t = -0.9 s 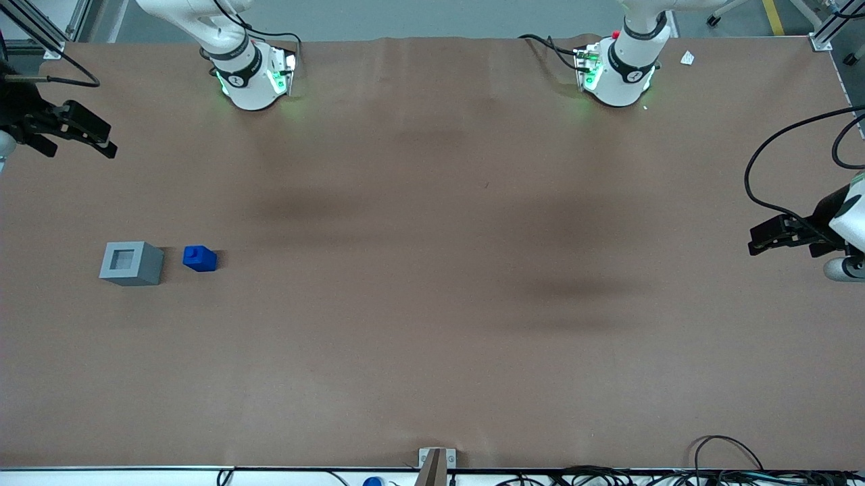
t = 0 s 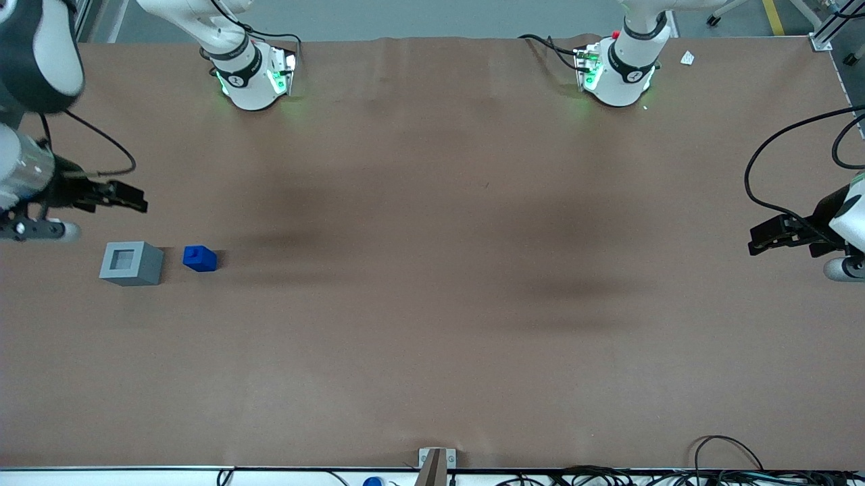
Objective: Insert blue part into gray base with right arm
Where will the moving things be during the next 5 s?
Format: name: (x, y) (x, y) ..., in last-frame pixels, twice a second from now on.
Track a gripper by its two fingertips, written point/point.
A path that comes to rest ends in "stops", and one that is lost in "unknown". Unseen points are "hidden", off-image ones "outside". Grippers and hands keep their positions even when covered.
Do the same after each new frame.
blue part: (200, 258) (200, 258) (200, 258) (200, 258) (202, 259) (181, 257) (144, 254) (107, 252) stops
gripper: (98, 208)/(145, 207) (150, 237)/(188, 238) (168, 247)/(203, 247) (176, 255)/(209, 254) (184, 257)/(211, 255) (181, 252)/(200, 251) (128, 245)/(149, 245) (85, 247)/(107, 246) (88, 252)/(109, 251) stops

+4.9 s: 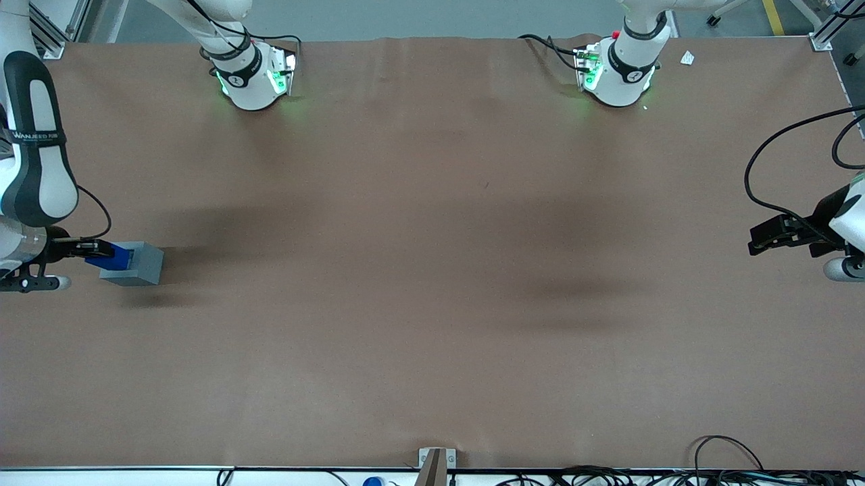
gripper: (92, 254)/(113, 253) (94, 254)/(114, 253) (95, 254)/(115, 253) (95, 254)/(115, 253) (98, 253)/(118, 252) (93, 253)/(121, 252) (82, 247)/(120, 245) (90, 238)/(130, 237) (88, 215)/(133, 216) (76, 191)/(124, 191) (70, 158)/(121, 157)

